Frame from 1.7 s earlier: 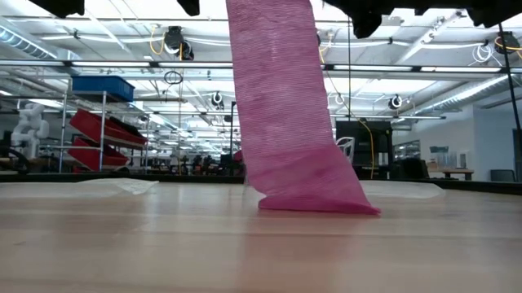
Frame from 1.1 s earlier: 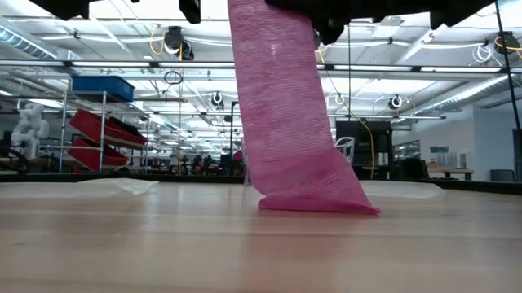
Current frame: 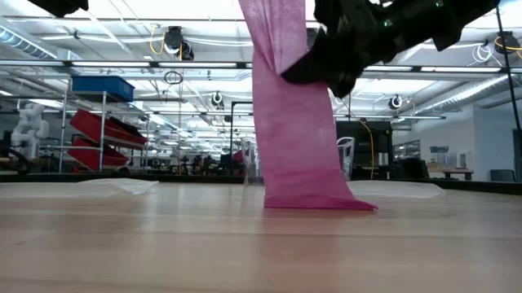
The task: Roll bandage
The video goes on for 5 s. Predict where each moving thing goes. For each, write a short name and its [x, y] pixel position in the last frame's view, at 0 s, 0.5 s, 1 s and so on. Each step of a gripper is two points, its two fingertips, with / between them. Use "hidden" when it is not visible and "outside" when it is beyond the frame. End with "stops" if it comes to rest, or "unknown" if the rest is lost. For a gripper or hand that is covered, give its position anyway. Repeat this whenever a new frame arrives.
pink bandage: [295, 106] [293, 105] [291, 104] [289, 103] [275, 107] [265, 110] [263, 109] [261, 109] [260, 109] [263, 109] [266, 109]
robot's right gripper: [277, 82]/[277, 82] [287, 0]/[285, 17] outside [288, 34]/[288, 34] [293, 11]/[293, 11] outside outside outside outside outside outside

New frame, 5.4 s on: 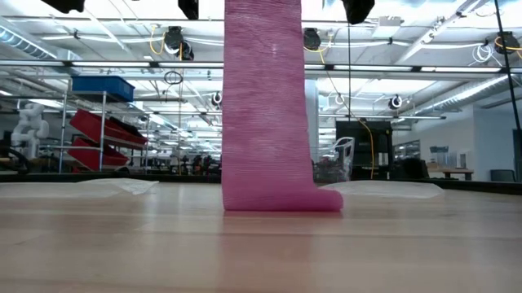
pink bandage: [268, 109] [268, 108] [251, 106] [255, 106] [260, 106] stops

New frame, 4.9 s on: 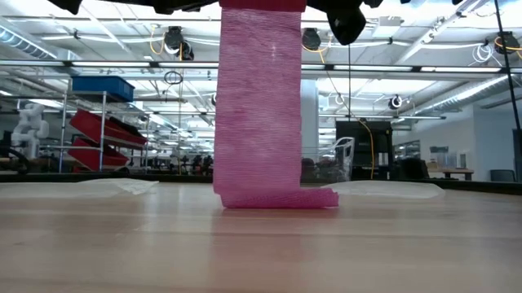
pink bandage: [262, 104] [261, 104] [262, 103] [265, 104] [265, 104] [267, 105] [273, 105] [277, 104] [275, 103] stops
robot's left gripper: outside outside outside outside outside [246, 4]/[245, 4] [250, 9]/[248, 7] [254, 3]/outside outside [250, 8]/[250, 7] [245, 14]/[244, 15]
robot's right gripper: outside outside outside outside outside/[299, 1] outside/[294, 9] [294, 1]/[294, 3] [300, 6]/[300, 6] [302, 7]/[302, 7] outside/[302, 1] outside/[295, 0]

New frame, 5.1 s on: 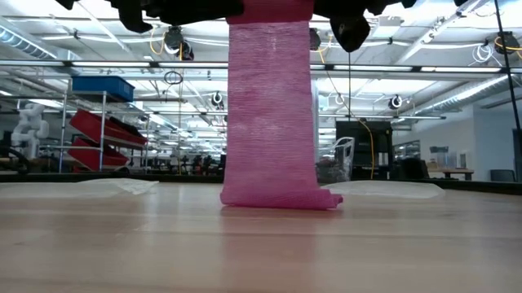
pink bandage: [272, 103] [275, 104] [272, 103] [272, 103] [272, 102] [274, 103] [277, 101] [277, 101] [279, 100] stops
robot's left gripper: [245, 15]/[244, 15] [248, 7]/[242, 3] outside outside [248, 2]/[248, 2] [247, 4]/[246, 4] [253, 5]/outside outside [250, 6]/[249, 5] [248, 0]/outside outside
robot's right gripper: outside [297, 5]/[297, 5] [304, 10]/[304, 10] [305, 11]/[304, 12] outside outside/[299, 0] [303, 12]/[303, 12] [305, 10]/[304, 10] outside outside [305, 5]/[305, 5]

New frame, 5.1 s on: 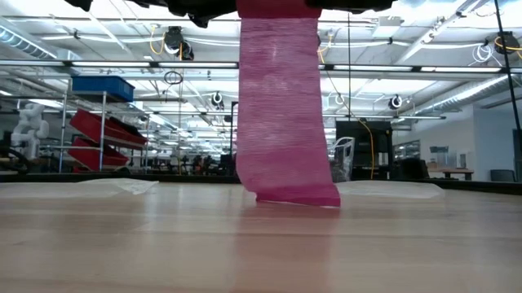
robot's left gripper: outside outside outside outside outside outside outside [256, 7]/outside [255, 16]/[254, 14] [254, 25]/[253, 26] [260, 35]/[259, 36]
robot's right gripper: [306, 7]/[306, 7] [304, 7]/[303, 10] outside outside [304, 0]/[304, 0] [307, 3]/[306, 5] outside [305, 19]/[305, 19] [310, 23]/[310, 23] [308, 3]/[306, 15] [307, 16]/[307, 22]

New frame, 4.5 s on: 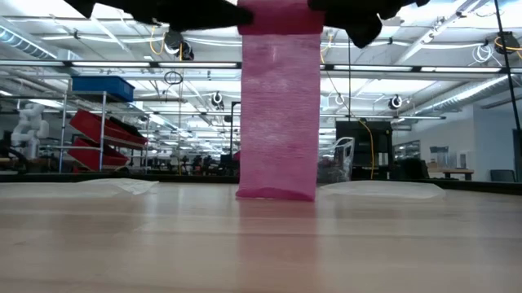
pink bandage: [280, 98] [287, 100] [293, 101] [296, 98] [295, 96] [287, 95] [289, 94] [292, 96] [289, 97] [284, 97] [283, 97]
robot's left gripper: [254, 25]/[253, 26] [260, 35]/[259, 36] [266, 30]/[263, 27] [270, 22]/[270, 16] [269, 20]/[269, 19] [264, 23]/[264, 23] [262, 29]/[261, 30] [267, 30]/[268, 25] [268, 30]/[269, 28] [266, 35]/[266, 35] [258, 37]/[258, 38]
robot's right gripper: [308, 3]/[306, 15] [307, 16]/[307, 22] [310, 26]/[310, 27] [312, 22]/[312, 22] [313, 24]/[313, 24] outside/[310, 17] [309, 11]/[308, 14] [308, 27]/[308, 27] [310, 29]/[310, 29] [310, 21]/[308, 31] [304, 18]/[303, 26]

